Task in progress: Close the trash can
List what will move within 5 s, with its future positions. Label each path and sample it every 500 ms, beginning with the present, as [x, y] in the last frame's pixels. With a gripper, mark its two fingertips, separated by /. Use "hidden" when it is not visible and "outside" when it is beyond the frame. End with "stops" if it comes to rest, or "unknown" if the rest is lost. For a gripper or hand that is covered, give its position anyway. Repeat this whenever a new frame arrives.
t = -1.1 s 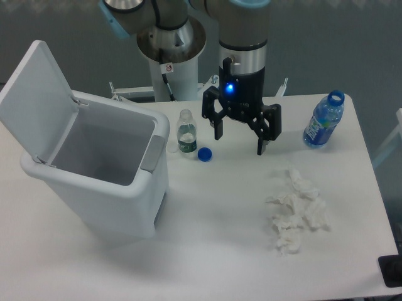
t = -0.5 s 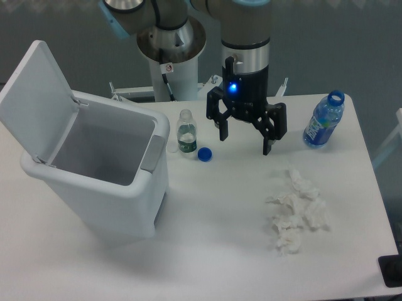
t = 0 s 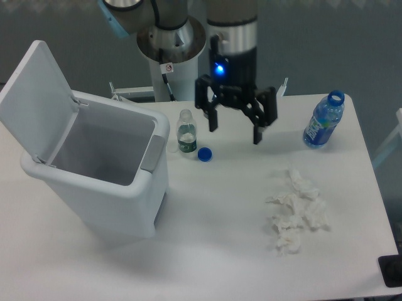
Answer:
white trash can lid: [38, 103] [38, 103] [38, 103] [38, 103] [38, 103] [38, 103] [38, 103] [44, 105] [59, 111] [71, 117] [79, 124]
gripper: [258, 140]/[217, 129] [202, 106]/[156, 101] [136, 68]/[80, 59] [73, 18]/outside [16, 23]/outside outside outside outside [5, 99]/outside [61, 113]/[15, 88] [100, 124]/[54, 105]

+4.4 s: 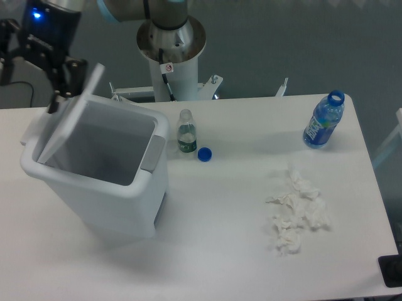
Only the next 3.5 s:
white trash can lid: [70, 115] [77, 123] [85, 131] [93, 139] [93, 140] stops
gripper: [48, 111]/[2, 84] [90, 122]/[44, 101] [107, 137]/[63, 118] [125, 145]/[82, 126] [132, 153]/[91, 135] [135, 159]/[94, 140] [147, 160]/[105, 143] [160, 152]/[115, 136]

